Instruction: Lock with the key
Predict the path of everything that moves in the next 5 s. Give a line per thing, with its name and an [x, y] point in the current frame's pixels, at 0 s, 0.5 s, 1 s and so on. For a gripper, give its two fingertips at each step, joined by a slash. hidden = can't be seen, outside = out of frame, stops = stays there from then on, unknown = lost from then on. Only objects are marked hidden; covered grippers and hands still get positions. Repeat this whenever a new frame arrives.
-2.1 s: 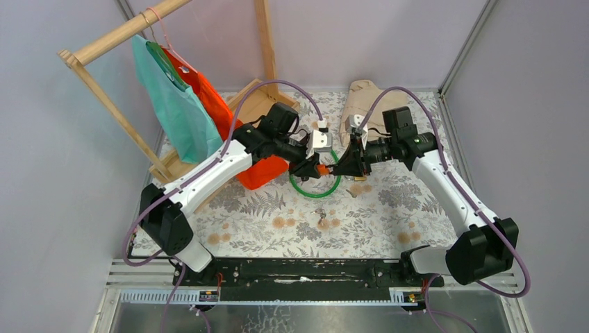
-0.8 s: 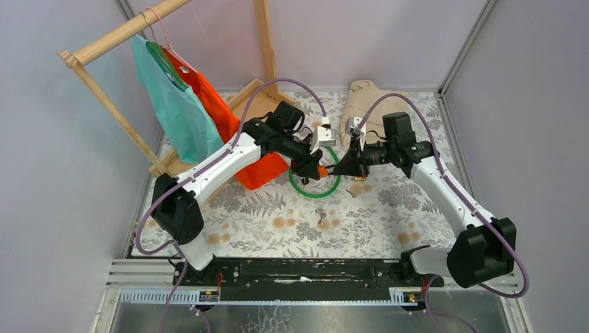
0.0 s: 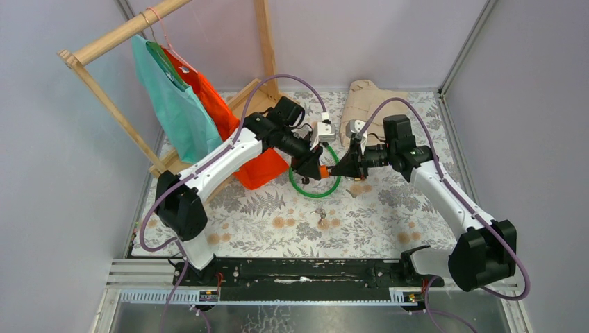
orange padlock: [326, 171] [325, 171] [322, 170] [320, 170] [319, 165] [320, 159] stops
black-headed keys: [306, 178] [306, 179] [302, 176] [298, 175] [298, 170] [299, 164] [298, 160] [304, 157] [304, 155] hidden hidden
robot's left gripper: [321, 172]/[322, 177] [320, 172]/[321, 177] [318, 169]/[319, 174] [314, 171]/[315, 176] [312, 167]/[313, 172] [316, 154]/[317, 159] [316, 140]/[318, 152] [312, 143]/[313, 164] [315, 146]/[315, 162] [316, 150]/[316, 163] [317, 156]/[317, 161]
robot's right gripper: [331, 172]/[331, 172] [329, 172]/[329, 172] [326, 171]/[326, 171] [322, 173]/[322, 173] [320, 170]/[320, 170] [326, 160]/[326, 160] [328, 161]/[328, 161] stops

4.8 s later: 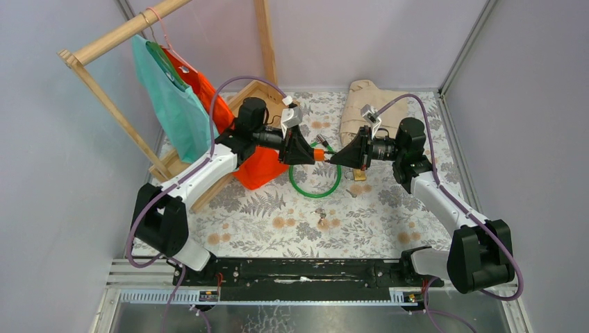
orange padlock: [321, 155] [324, 160] [326, 160] [328, 160] [330, 159] [331, 166] [335, 171] [336, 171] stops
black-headed keys: hidden hidden hidden hidden [309, 166] [310, 172] [314, 176] hidden [320, 174] stops
robot's left gripper: [316, 154]/[316, 161] [319, 161]/[319, 165] [322, 163]/[321, 167] [326, 161]/[326, 165] [327, 160]/[327, 164] [326, 168]/[326, 172] [330, 172]/[330, 178] [330, 171]/[330, 177] [324, 158]/[325, 173] [326, 166]/[326, 174] [328, 171]/[328, 171]
robot's right gripper: [331, 159]/[331, 159] [333, 162]/[333, 162] [334, 164]/[334, 164] [334, 163]/[334, 163] [333, 162]/[333, 162] [335, 167]/[335, 167] [332, 180]/[332, 168] [331, 176]/[331, 173] [336, 177]/[336, 173] stops

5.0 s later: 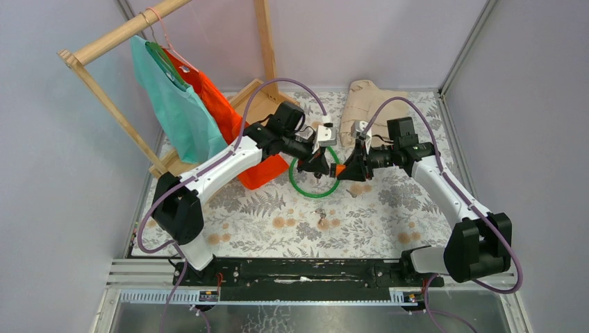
orange padlock: [341, 170] [354, 159] [370, 155] [382, 167] [386, 170] hidden hidden hidden hidden hidden [392, 173]
black-headed keys: [318, 174] [314, 172] [317, 179] [332, 195] [339, 204] [344, 202] [362, 198] [378, 196] stops
robot's left gripper: [328, 171]/[328, 171] [316, 161]/[316, 161] [327, 180]/[327, 180] [344, 198]/[344, 198] [347, 206]/[347, 206] [349, 205]/[349, 205] [374, 196]/[374, 196] [390, 189]/[390, 191] [388, 182]/[390, 195] [355, 164]/[360, 188] [314, 152]/[324, 177]
robot's right gripper: [338, 176]/[338, 171] [357, 162]/[358, 158] [369, 154]/[373, 152] [380, 177]/[383, 176] [383, 174]/[387, 174] [387, 175]/[397, 173] [390, 175]/[404, 172] [394, 154]/[412, 154] [395, 152]/[413, 154] [395, 149]/[417, 150] [383, 146]/[408, 142]

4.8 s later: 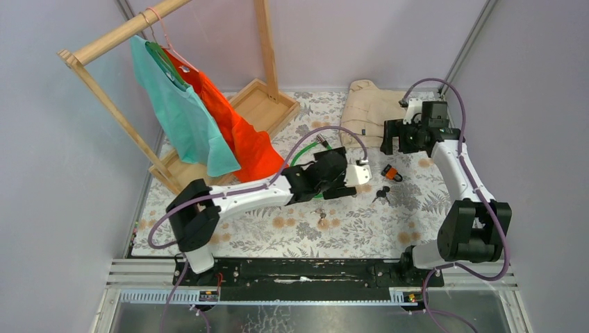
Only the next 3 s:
robot's left gripper: [328, 157]/[335, 182] [295, 141]/[309, 166] [254, 135]/[275, 156] [238, 135]/[261, 151] [238, 134]/[260, 150] [237, 137]/[258, 155] [237, 137]/[258, 155]

